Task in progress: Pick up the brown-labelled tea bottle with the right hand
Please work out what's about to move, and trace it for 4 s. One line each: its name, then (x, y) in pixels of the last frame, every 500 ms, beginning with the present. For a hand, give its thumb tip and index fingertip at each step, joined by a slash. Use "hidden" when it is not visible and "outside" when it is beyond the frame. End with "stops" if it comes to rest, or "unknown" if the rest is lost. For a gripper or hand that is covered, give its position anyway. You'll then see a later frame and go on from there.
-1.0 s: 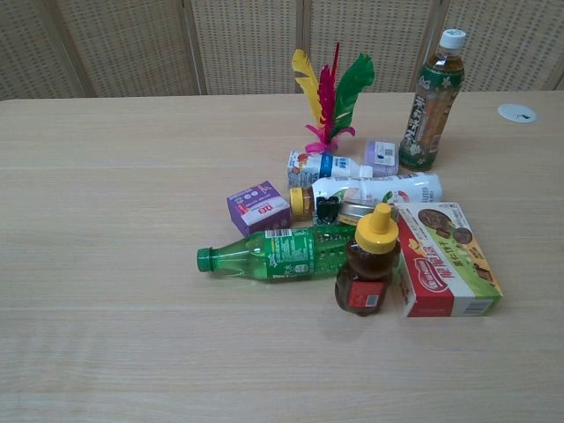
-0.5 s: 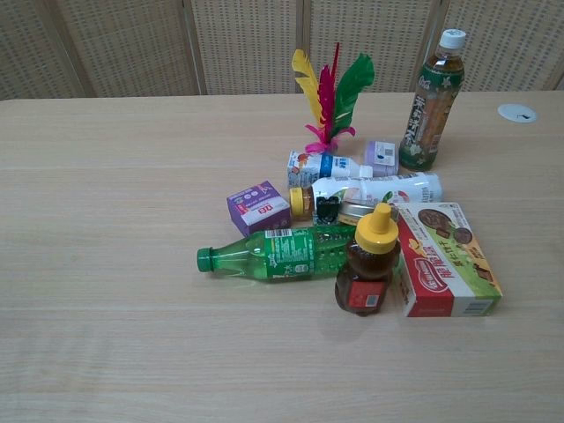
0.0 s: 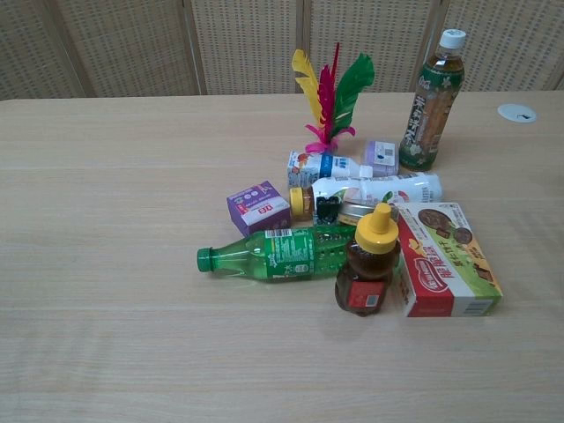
brown-labelled tea bottle with white cap: (432, 106) (432, 106) (432, 106) (426, 105) (429, 104) (443, 96) (470, 69) (477, 15) (477, 0)
right robot hand: outside (496, 138)/(501, 92) (455, 123)/(463, 91) (412, 112)/(425, 83) (409, 116)/(423, 87) (421, 99)/(440, 75) (448, 58)/(470, 41) (462, 0)/(483, 0) outside

